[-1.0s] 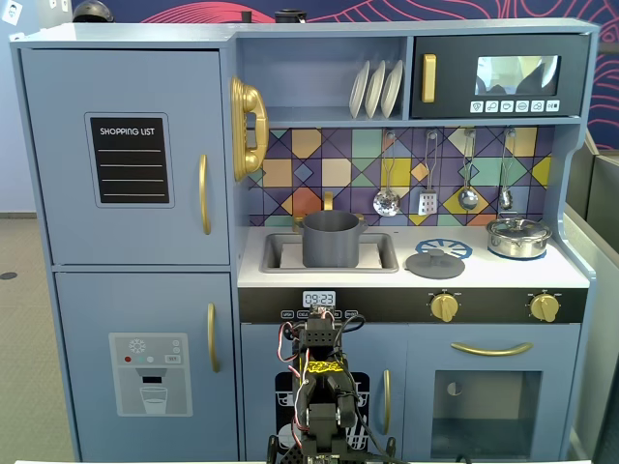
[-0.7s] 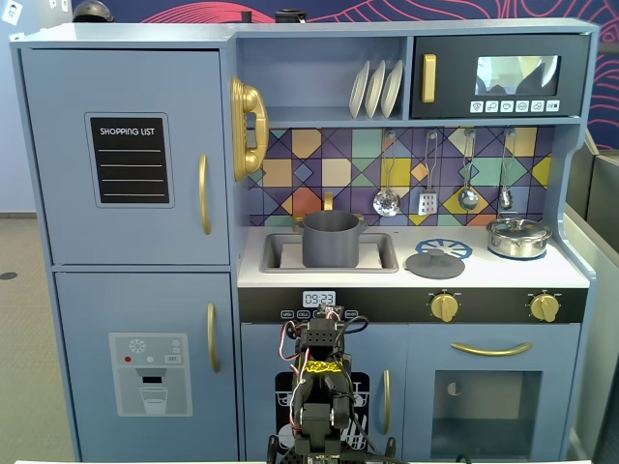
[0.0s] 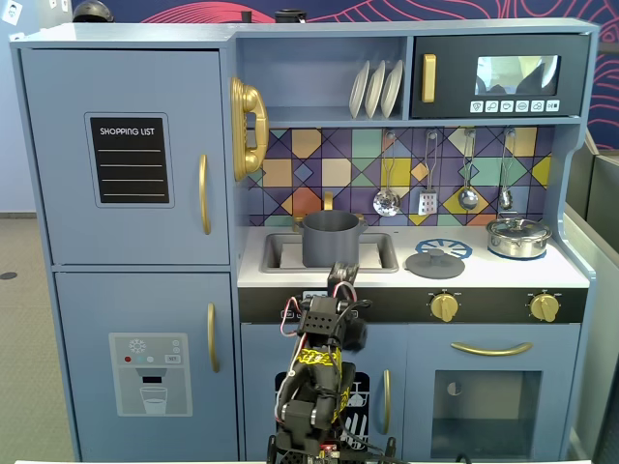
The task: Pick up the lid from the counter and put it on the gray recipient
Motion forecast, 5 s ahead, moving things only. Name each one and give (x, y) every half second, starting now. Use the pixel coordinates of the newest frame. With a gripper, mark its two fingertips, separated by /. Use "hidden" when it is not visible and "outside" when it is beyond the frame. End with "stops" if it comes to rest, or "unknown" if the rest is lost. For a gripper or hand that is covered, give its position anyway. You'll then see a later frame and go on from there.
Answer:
gray lid: (435, 264) (435, 264) (435, 264) (435, 264) (435, 264) (435, 264) (439, 264) (441, 261) (428, 241) (377, 217) (348, 215)
black robot gripper: (343, 327)/(361, 327) (390, 280)/(413, 277) (411, 276)/(433, 271) (417, 267)/(438, 263) (423, 262)/(444, 260) (428, 258)/(451, 258) (435, 258)/(452, 257) (435, 253)/(447, 252) (422, 234)/(434, 234) (371, 210)/(383, 210) (342, 208)/(354, 208)

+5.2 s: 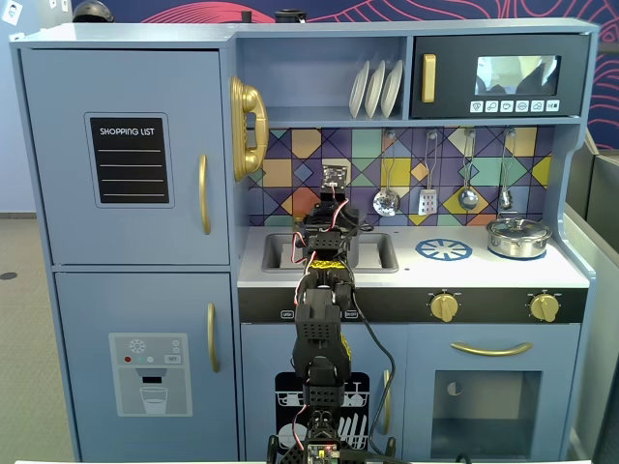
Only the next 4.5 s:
black robot gripper: (331, 208)/(342, 208) (328, 209)/(340, 209) (326, 210)/(337, 210) (323, 212)/(335, 212) (324, 214)/(340, 214) (324, 216)/(345, 216) (323, 258)/(341, 258) (323, 300)/(336, 300) (322, 333)/(332, 333) (321, 346)/(330, 346)

